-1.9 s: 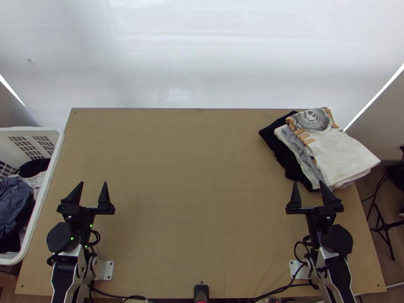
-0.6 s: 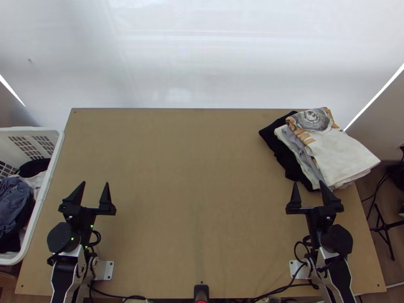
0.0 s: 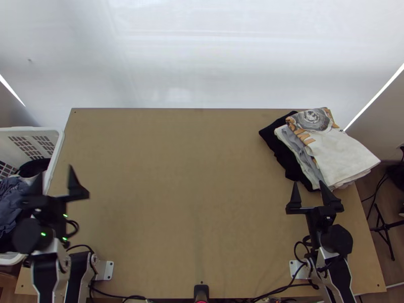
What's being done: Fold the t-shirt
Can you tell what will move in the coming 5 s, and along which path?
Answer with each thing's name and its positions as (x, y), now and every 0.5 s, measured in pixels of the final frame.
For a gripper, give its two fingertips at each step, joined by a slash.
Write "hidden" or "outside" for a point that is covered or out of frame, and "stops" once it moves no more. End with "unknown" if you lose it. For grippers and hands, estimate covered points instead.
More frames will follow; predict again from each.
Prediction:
blue t-shirt: (10, 204) (10, 204) (10, 204) (10, 204) (10, 202) (9, 177) (8, 145) (71, 146) (101, 158) (131, 170) (155, 179)
robot's left gripper: (47, 168)/(77, 165) outside outside outside/(2, 204) outside/(1, 207) outside outside (39, 116)/(39, 116) (102, 149)/(102, 149) (173, 181)/(173, 181) (208, 193)/(208, 193)

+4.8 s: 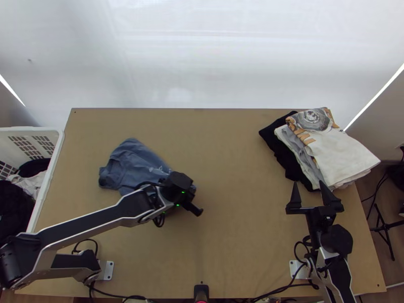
blue t-shirt: (148, 177) (164, 182) (180, 187) (189, 190) stops
robot's left gripper: (194, 191)/(194, 191) (230, 189)/(230, 189) (225, 165)/(244, 181) (123, 112)/(147, 117) (61, 141)/(87, 137) (57, 156)/(82, 149) (64, 157)/(88, 150) (69, 158)/(92, 151) (73, 157)/(96, 151) (76, 158)/(100, 154) (77, 160)/(100, 156)
robot's right gripper: (293, 182)/(319, 180) (293, 182)/(319, 180) (293, 182)/(319, 180) (293, 182)/(319, 180) (293, 182)/(319, 180) (292, 182)/(318, 181) (285, 166)/(312, 161) (237, 139)/(261, 127) (179, 161)/(197, 147) (156, 171)/(169, 153) (146, 179)/(152, 166)

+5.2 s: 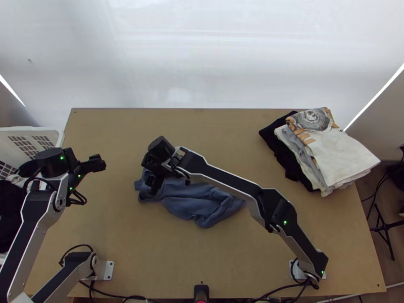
robot's left gripper: (77, 160)/(100, 156) (76, 159)/(100, 154) (76, 157)/(99, 152) (76, 152)/(100, 148) (77, 145)/(100, 141) (79, 141)/(102, 136) stops
robot's right gripper: (143, 181)/(149, 168) (142, 181)/(146, 168) (144, 173)/(149, 161) (158, 165)/(158, 164) (194, 169)/(194, 169) (200, 186)/(213, 176) (176, 180)/(183, 168) (173, 182)/(178, 170) (175, 181)/(180, 169) (175, 176)/(179, 166) (179, 161)/(179, 161)

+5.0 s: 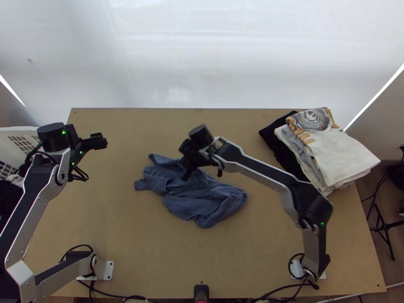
blue t-shirt: (192, 191) (201, 184) (229, 174) (242, 167) (237, 170) (237, 170) (237, 171) (238, 171) (240, 169) (234, 165) (216, 161)
robot's left gripper: (78, 138)/(102, 134) (94, 142)/(117, 140) (112, 146)/(134, 147) (138, 163)/(159, 170) (169, 176)/(185, 192) (191, 181)/(203, 200) (202, 191)/(210, 212) (209, 207)/(216, 228) (214, 213)/(214, 213) (202, 171)/(202, 171) (135, 100)/(135, 100)
robot's right gripper: (179, 161)/(179, 161) (197, 128)/(197, 128) (275, 96)/(275, 96) (282, 93)/(282, 93) (273, 97)/(274, 97) (275, 97)/(275, 97) (278, 99)/(278, 99) (282, 101)/(282, 101) (287, 104)/(288, 104) (296, 112)/(297, 112) (311, 119)/(312, 119)

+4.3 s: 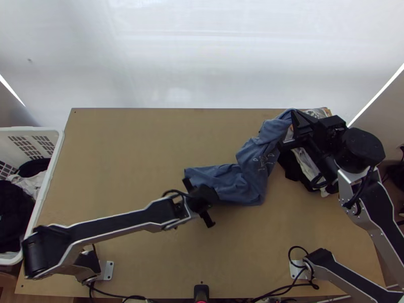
blue t-shirt: (242, 166) (223, 162) (204, 159) (216, 166) (233, 172) (229, 166) stops
robot's left gripper: (210, 194)/(210, 194) (173, 122)/(173, 122) (99, 105)/(99, 105) (129, 164)/(129, 164) (156, 174)/(156, 174) (158, 132)/(158, 132) (143, 121)/(161, 127) (147, 153)/(161, 171) (163, 183)/(168, 200) (169, 186)/(172, 196) (170, 181)/(172, 189)
robot's right gripper: (291, 109)/(292, 109) (304, 116)/(305, 116) (318, 123)/(318, 123) (324, 125)/(325, 125) (325, 122)/(325, 122) (320, 122)/(320, 122) (315, 124)/(315, 124) stops

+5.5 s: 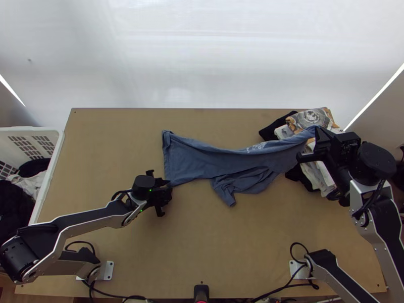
blue t-shirt: (229, 165) (231, 164) (239, 158) (223, 136) (205, 106) (199, 128) (197, 202) (190, 233) (194, 226) (199, 214) (199, 203)
robot's left gripper: (170, 182)/(172, 190) (170, 179)/(170, 179) (146, 120)/(146, 120) (108, 92)/(108, 92) (66, 61)/(66, 61) outside outside (67, 181)/(67, 181) (98, 165)/(98, 165) (122, 139)/(122, 139) (126, 129)/(126, 129)
robot's right gripper: (315, 125)/(316, 125) (317, 125)/(318, 125) (325, 121)/(325, 121) (338, 101)/(339, 101) (357, 63)/(357, 63) outside outside (332, 193)/(332, 193) (298, 161)/(298, 161) (276, 130)/(277, 130) (267, 123)/(267, 123)

